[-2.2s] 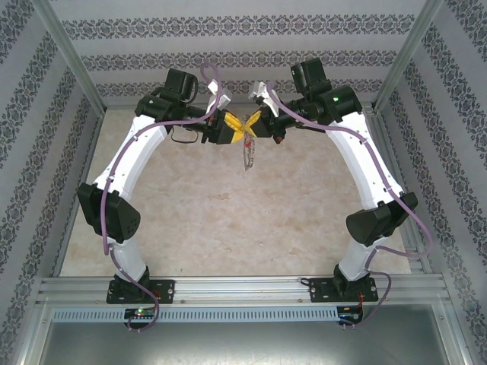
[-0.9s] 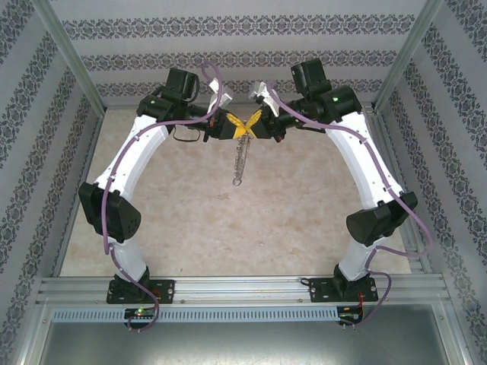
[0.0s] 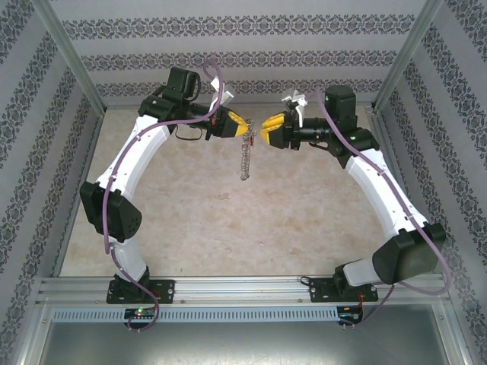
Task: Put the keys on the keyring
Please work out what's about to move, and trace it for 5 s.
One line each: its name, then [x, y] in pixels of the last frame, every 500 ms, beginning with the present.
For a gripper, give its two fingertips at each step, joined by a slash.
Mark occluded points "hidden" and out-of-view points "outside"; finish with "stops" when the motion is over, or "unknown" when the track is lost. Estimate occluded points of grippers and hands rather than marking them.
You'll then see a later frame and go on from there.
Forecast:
metal plate with keyrings: [247, 150] [243, 151] [244, 150] [244, 150] [230, 144] [248, 154] [241, 151] [247, 150] [247, 149] [241, 152] [237, 151]
key with red tag: [252, 141] [251, 140] [252, 139] [250, 138] [240, 143] [249, 141] stops
robot's right gripper: [261, 134]/[263, 127] [253, 134]/[254, 131] [253, 134]/[255, 129] [253, 133]/[253, 132] [242, 140]/[242, 139] [256, 138]/[260, 131] [260, 124]/[263, 119] [250, 131]/[252, 129] [249, 136]/[252, 130] [251, 134]/[251, 134] [248, 135]/[248, 135]

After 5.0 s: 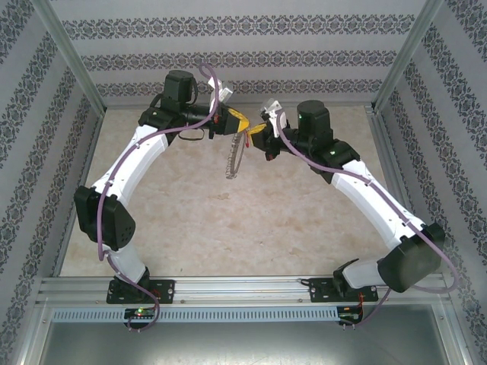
metal plate with keyrings: [237, 151] [241, 148] [245, 150] [249, 148] [247, 148] [245, 147] [248, 144] stops
key with red tag: [247, 140] [242, 139] [250, 135] [247, 135] [248, 135] [250, 134] [249, 132] [248, 132] [250, 131] stops
robot's right gripper: [248, 135]/[248, 135] [245, 144]/[250, 137] [274, 118]/[278, 113] [260, 126]/[264, 121] [263, 130]/[266, 126] [258, 116]/[260, 113] [254, 129]/[255, 127] [247, 135]/[249, 131] [250, 131]/[250, 130] [253, 125]/[253, 125] [251, 132]/[251, 131]

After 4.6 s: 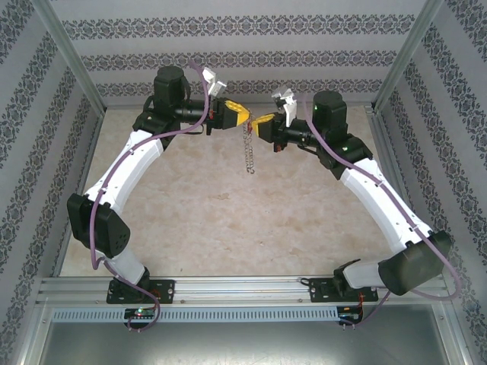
robot's right gripper: [253, 125]/[253, 125] [251, 133]/[251, 133] [267, 130]/[275, 123] [266, 123]/[271, 116] [256, 125]/[261, 119] [253, 121]/[255, 116] [251, 121]/[251, 121] [250, 123]/[250, 123] [247, 125]/[247, 125] [267, 121]/[272, 115] [260, 112]/[263, 108]

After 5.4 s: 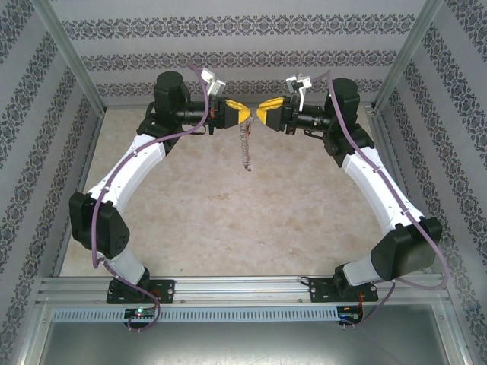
metal plate with keyrings: [246, 141] [250, 141] [248, 142] [247, 140] [247, 138] [247, 141] [248, 148] [247, 154] stops
key with red tag: [249, 130] [250, 129] [248, 131] [249, 130] [250, 127] [250, 131] [248, 139] [246, 147] [246, 145] [248, 143] [249, 140]
robot's left gripper: [248, 113]/[248, 113] [249, 113]/[249, 113] [249, 112]/[249, 112] [249, 110]/[249, 113] [236, 106]/[239, 115] [236, 123]/[238, 131] [236, 123]/[237, 131] [240, 126]/[240, 133] [244, 127]/[244, 134] [244, 130]/[244, 131] [246, 132]/[246, 132]
robot's right gripper: [257, 113]/[259, 109] [251, 116]/[253, 113] [251, 115]/[252, 114] [251, 113]/[252, 113] [254, 107]/[254, 106] [246, 124]/[246, 123] [249, 129]/[249, 129] [247, 129]/[247, 129] [246, 129]/[246, 129] [245, 128]/[245, 127] [243, 125]/[247, 114]

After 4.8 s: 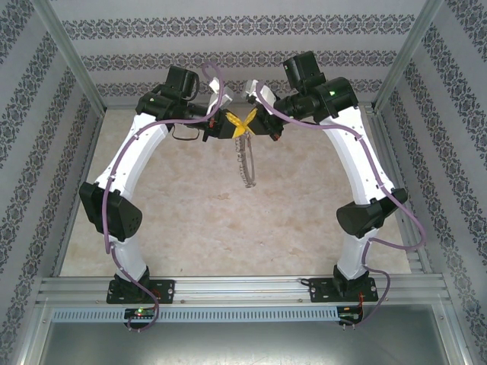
metal plate with keyrings: [246, 157] [249, 154] [249, 154] [249, 154] [247, 155] [238, 160] [233, 171] [237, 199] [239, 208] stops
key with red tag: [248, 141] [250, 139] [250, 139] [250, 138] [250, 138] [245, 144] [239, 157] [233, 186] [231, 195] stops
robot's left gripper: [244, 131]/[244, 131] [246, 130]/[246, 130] [244, 126]/[244, 126] [244, 126]/[244, 126] [244, 126]/[244, 126] [245, 126]/[245, 126] [246, 122]/[246, 122] [244, 123]/[244, 123] [216, 123]/[235, 134] [204, 134]/[224, 130] [226, 174]/[233, 167]
robot's right gripper: [245, 127]/[245, 127] [257, 119]/[263, 107] [256, 129]/[261, 120] [251, 128]/[253, 123] [252, 128]/[252, 128] [248, 135]/[248, 135] [240, 149]/[241, 142] [253, 138]/[260, 130] [243, 166]/[252, 165] [242, 174]/[252, 173] [257, 169]/[268, 169]

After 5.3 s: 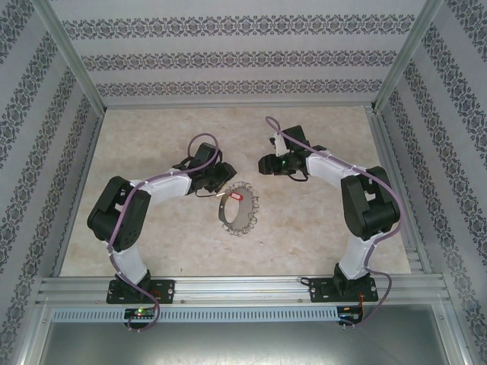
metal plate with keyrings: [239, 208] [239, 208] [239, 208] [239, 208] [239, 208] [244, 185] [254, 152] [259, 141] [257, 144] [255, 148] [253, 141]
key with red tag: [231, 195] [231, 195] [231, 195] [231, 195] [231, 195] [242, 174] [248, 152] [251, 138] [253, 138] [256, 137] [254, 130]
robot's left gripper: [226, 182]/[233, 175] [225, 187]/[232, 181] [225, 188]/[231, 183] [228, 189]/[232, 186] [231, 188]/[231, 188] [247, 157]/[247, 157] [252, 140]/[252, 140] [253, 126]/[253, 126] [256, 128]/[256, 128] [258, 125]/[258, 125] [250, 118]/[253, 117]
robot's right gripper: [261, 168]/[271, 168] [262, 167]/[272, 167] [261, 166]/[272, 166] [262, 165]/[272, 166] [262, 166]/[272, 167] [263, 154]/[273, 154] [263, 153]/[272, 152] [271, 147]/[282, 145] [270, 145]/[278, 141] [264, 145]/[269, 142] [259, 135]/[261, 134]

